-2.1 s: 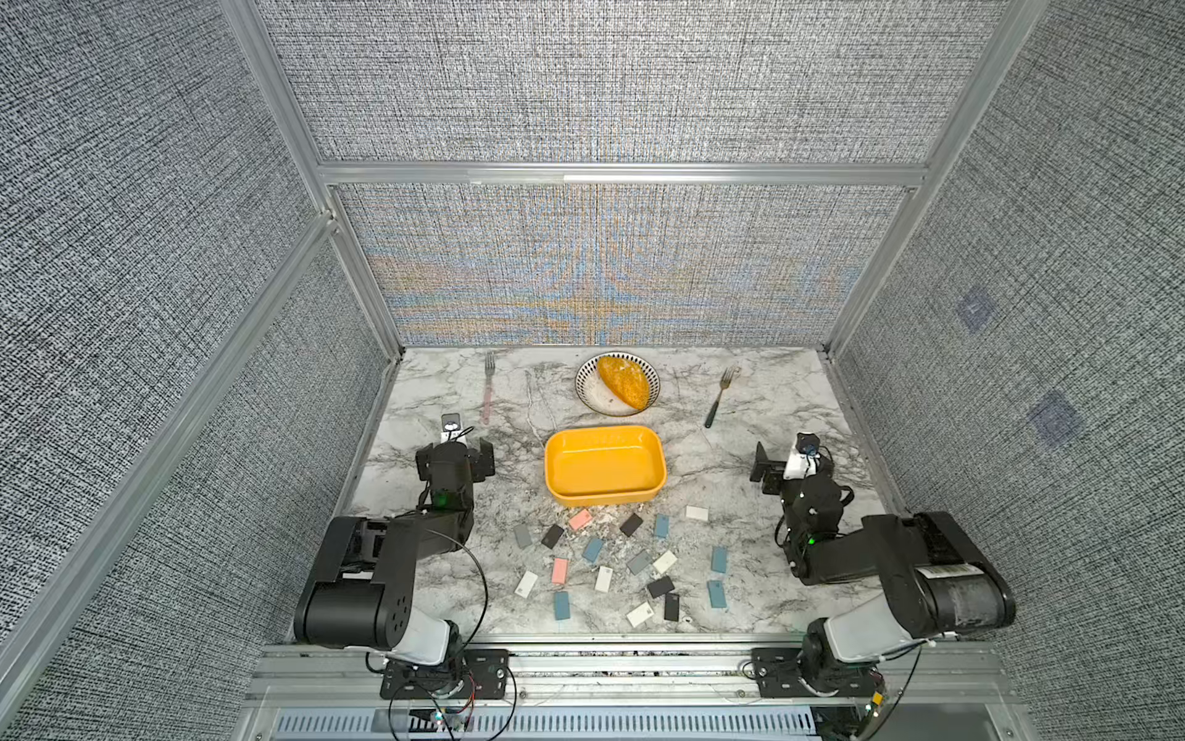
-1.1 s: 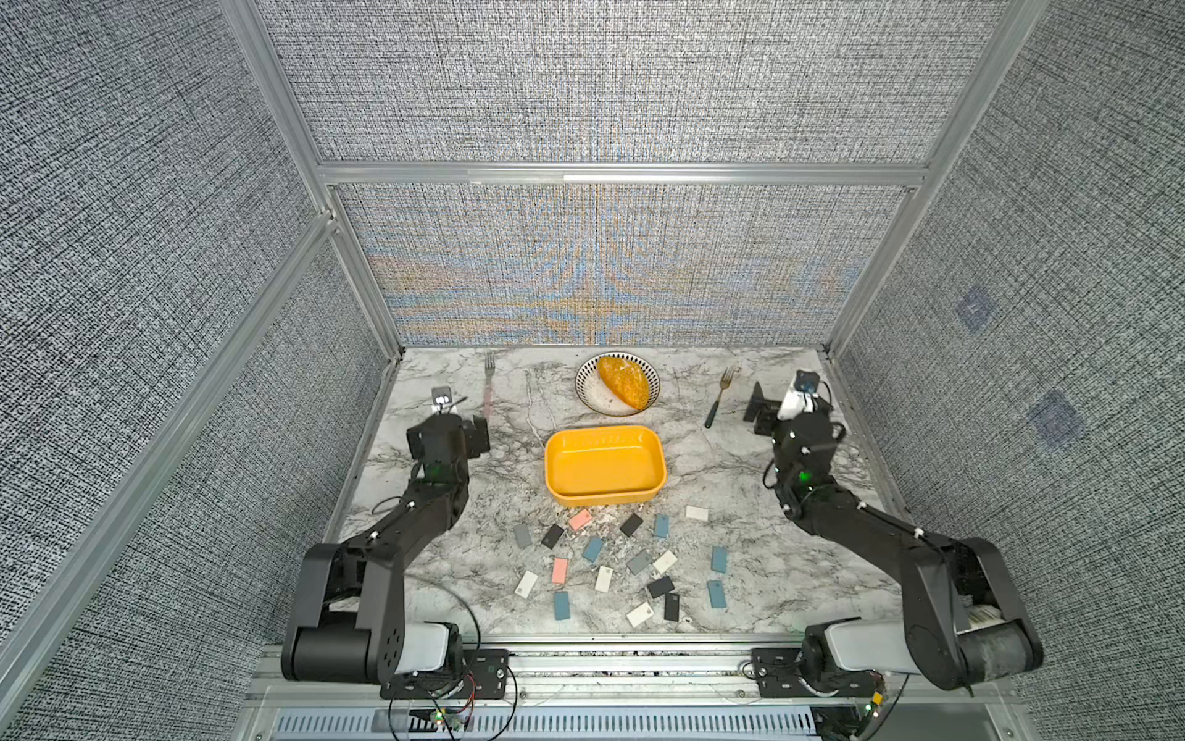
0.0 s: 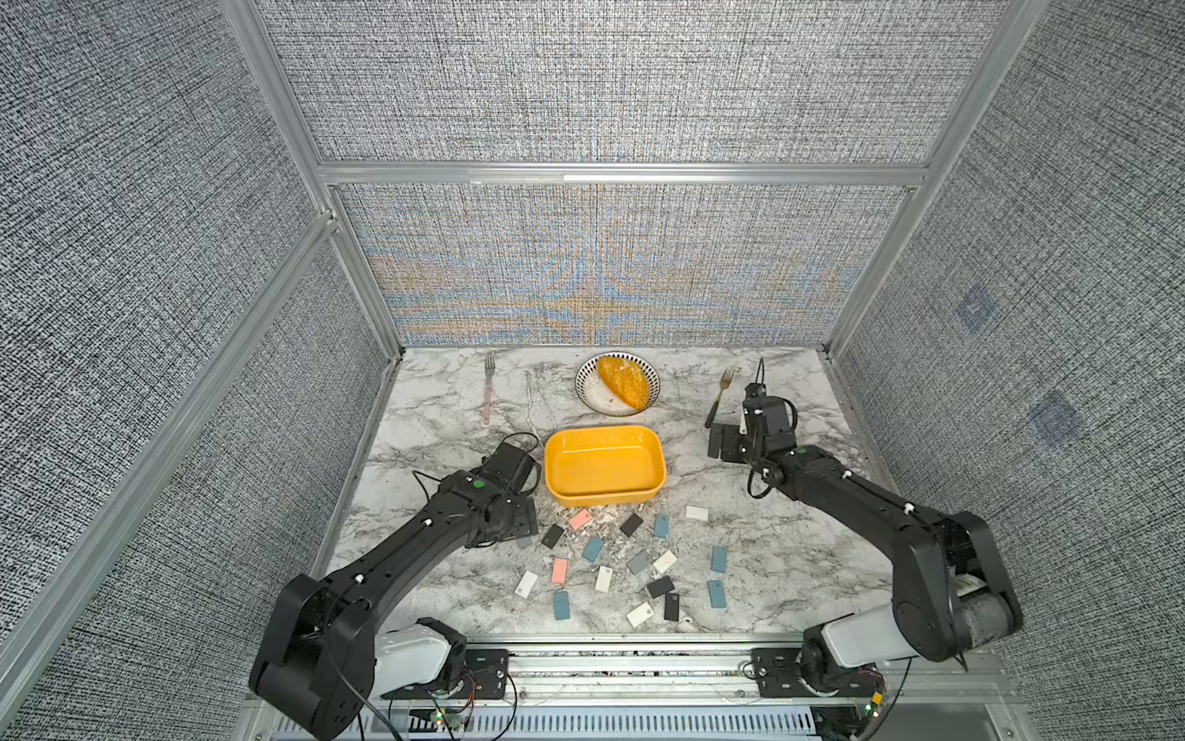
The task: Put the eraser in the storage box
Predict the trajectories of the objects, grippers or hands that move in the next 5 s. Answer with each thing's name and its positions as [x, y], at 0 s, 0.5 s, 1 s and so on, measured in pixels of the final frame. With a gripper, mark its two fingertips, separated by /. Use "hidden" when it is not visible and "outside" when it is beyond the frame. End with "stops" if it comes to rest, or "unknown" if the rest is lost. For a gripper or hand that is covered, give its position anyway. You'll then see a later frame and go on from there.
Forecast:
gray eraser: [522, 535] hidden hidden hidden hidden hidden hidden hidden hidden [570, 461] [570, 461]
robot's left gripper: [484, 532]/[526, 524] [496, 539]/[534, 529] [507, 542]/[533, 537] [514, 540]/[527, 537] [502, 533]/[513, 532] [511, 489]/[522, 488] [542, 449]/[553, 449] [564, 446]/[574, 447] [567, 453]/[576, 455] stops

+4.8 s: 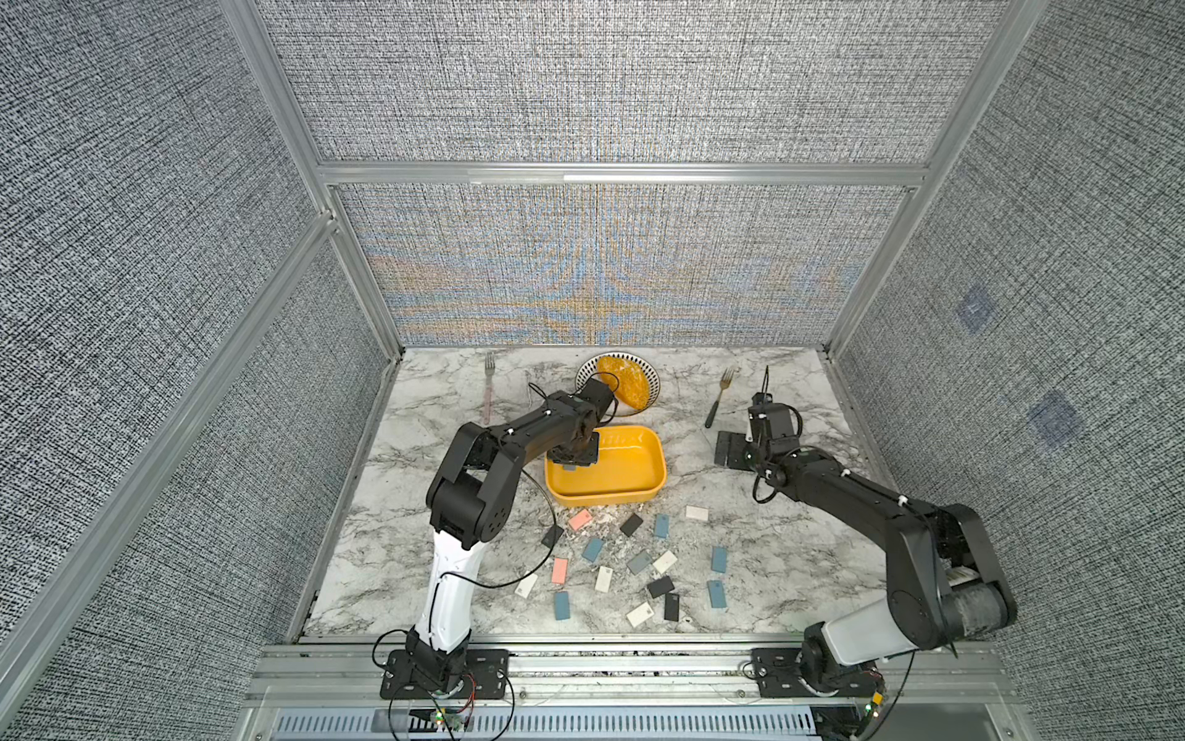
robot's left gripper: [564, 457]/[579, 459] [560, 428]/[582, 430] [526, 492]/[559, 502] [538, 529]/[569, 541] [538, 535]/[567, 545] [545, 536]/[567, 544] [543, 536]/[556, 541] [546, 505]/[558, 509] [562, 470]/[574, 475] stops

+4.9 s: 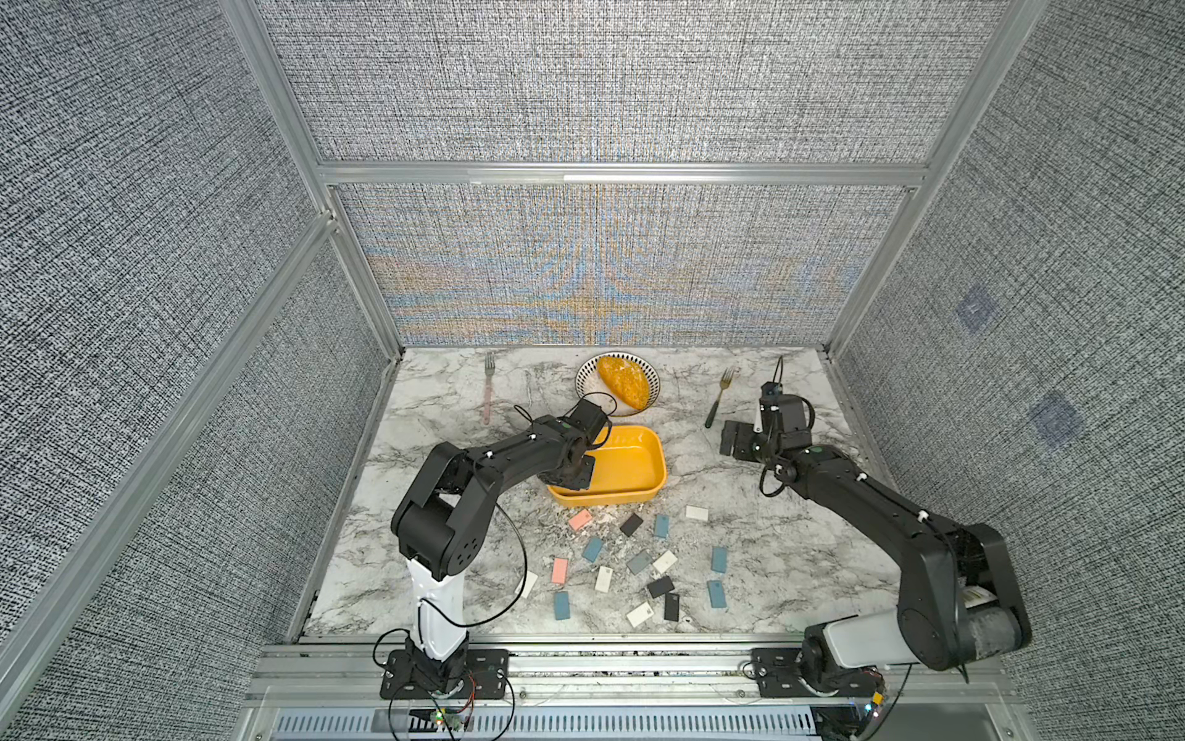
robot's left gripper: [562, 477]/[573, 480] [561, 477]/[574, 480] [561, 464]/[581, 468] [531, 461]/[561, 468] [508, 548]/[542, 554] [503, 576]/[537, 580] [507, 581]/[538, 585] [520, 588]/[537, 590] [524, 563]/[540, 565] [545, 481]/[560, 484] [576, 444]/[588, 447]

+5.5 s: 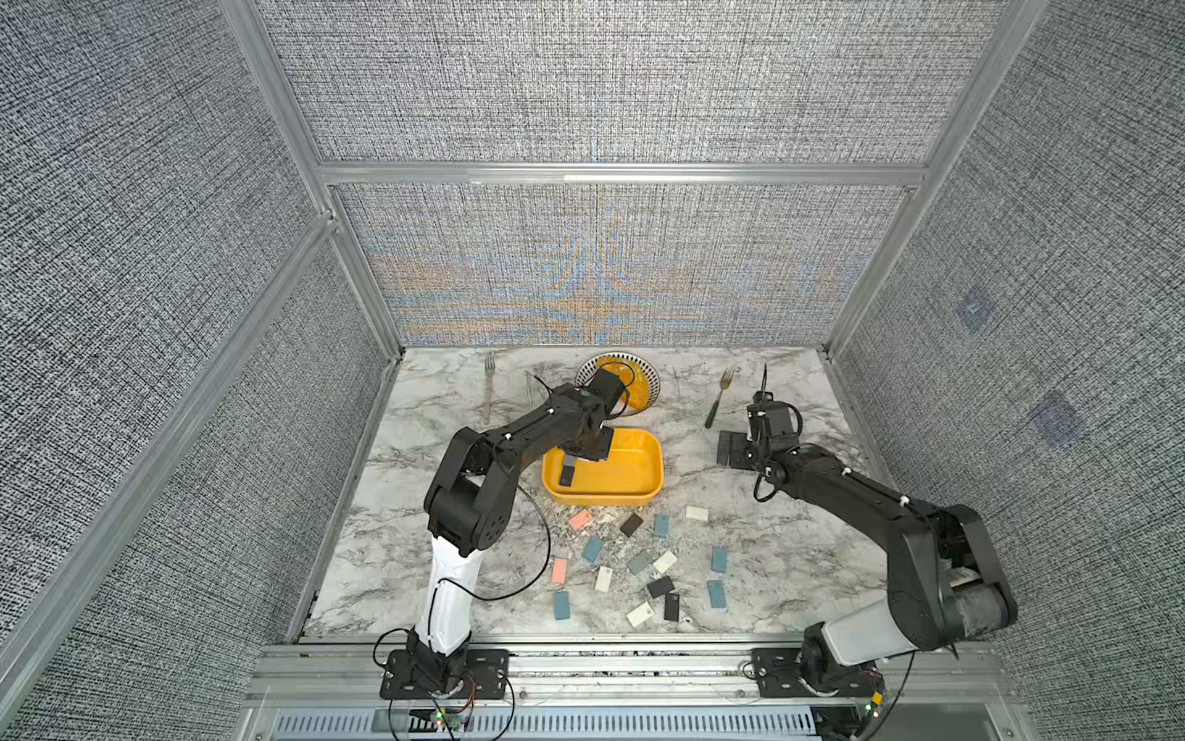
robot's left gripper: [581, 450]/[592, 453] [583, 452]/[595, 455] [582, 452]/[596, 456] [584, 433]/[603, 437] [553, 492]/[580, 505] [559, 518]/[584, 532] [561, 515]/[585, 530] [568, 511]/[591, 526] [574, 520]/[586, 527] [572, 502]/[583, 508] [583, 462]/[595, 468]

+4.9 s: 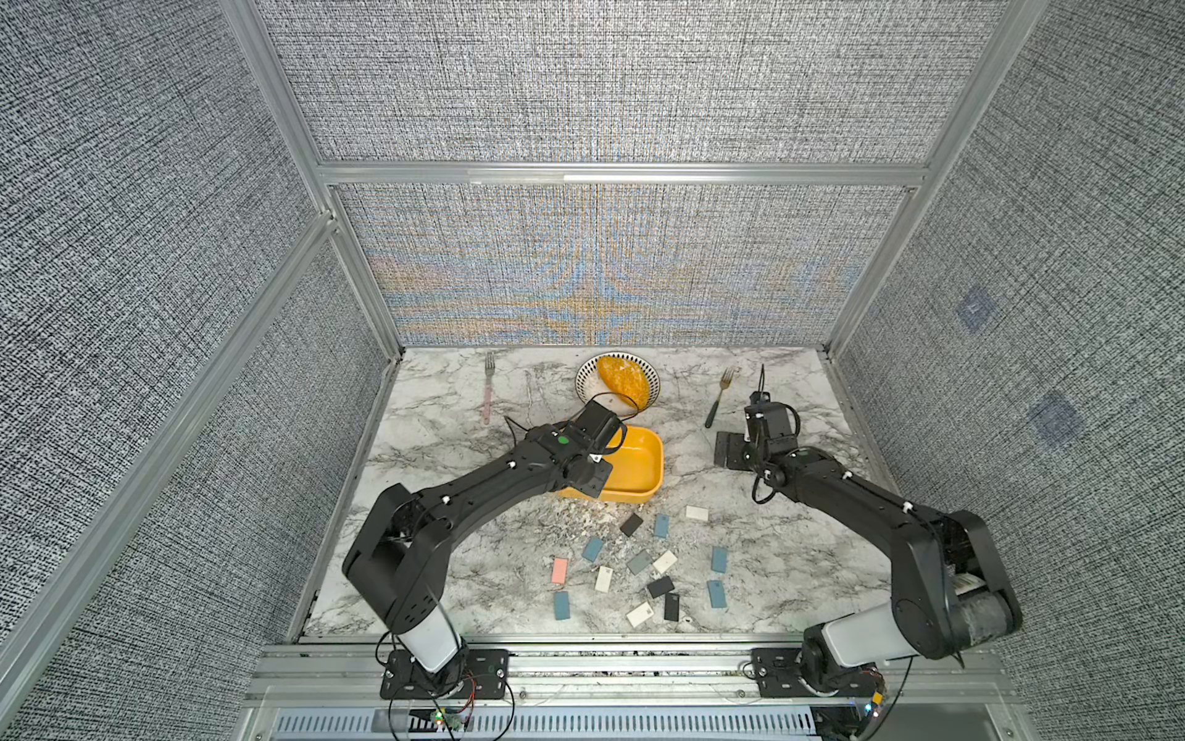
robot's left gripper: [581, 469]/[593, 475] [580, 461]/[592, 466] [582, 465]/[593, 470] [579, 465]/[596, 472] [581, 441]/[604, 449] [540, 486]/[568, 494] [541, 547]/[569, 555] [543, 559]/[570, 568] [546, 565]/[572, 572] [550, 569]/[565, 574] [559, 537]/[570, 540]

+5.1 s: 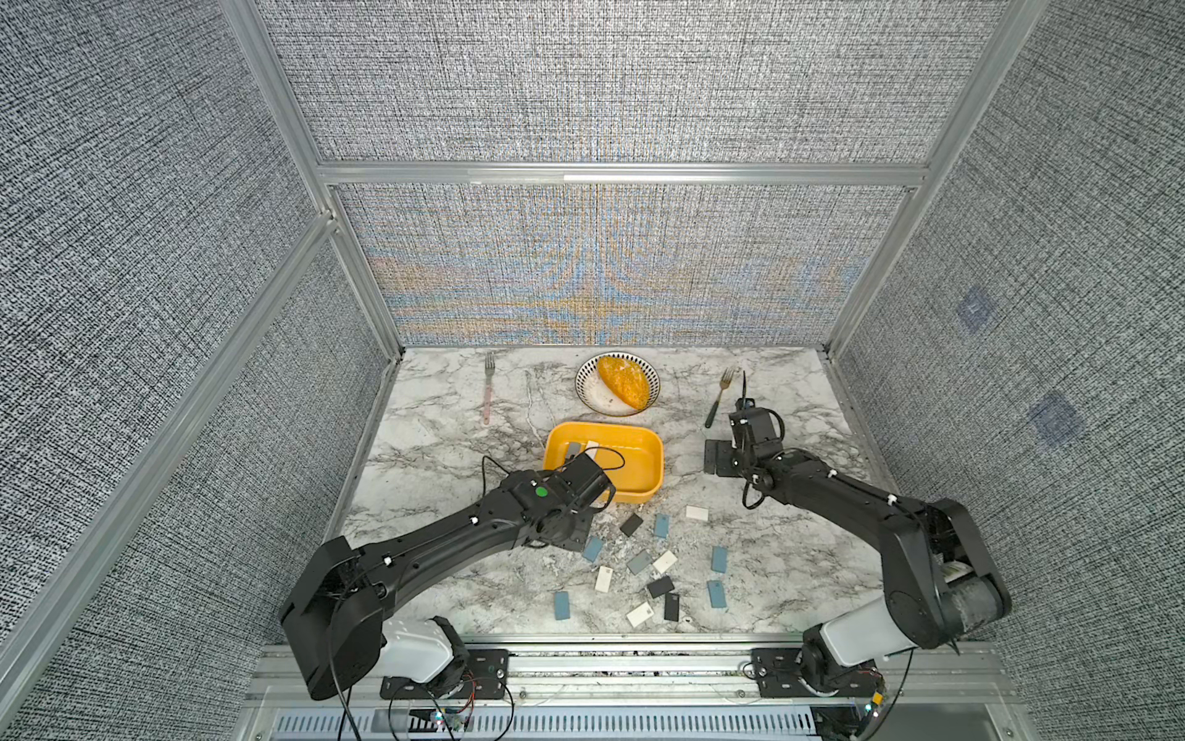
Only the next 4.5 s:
robot's left gripper: [561, 527]/[572, 530] [595, 457]/[606, 461] [599, 445]/[608, 449] [605, 446]/[614, 449] [603, 448]/[616, 452] [605, 429]/[626, 435] [565, 485]/[589, 497] [581, 537]/[603, 551] [585, 545]/[606, 557] [585, 546]/[598, 554]

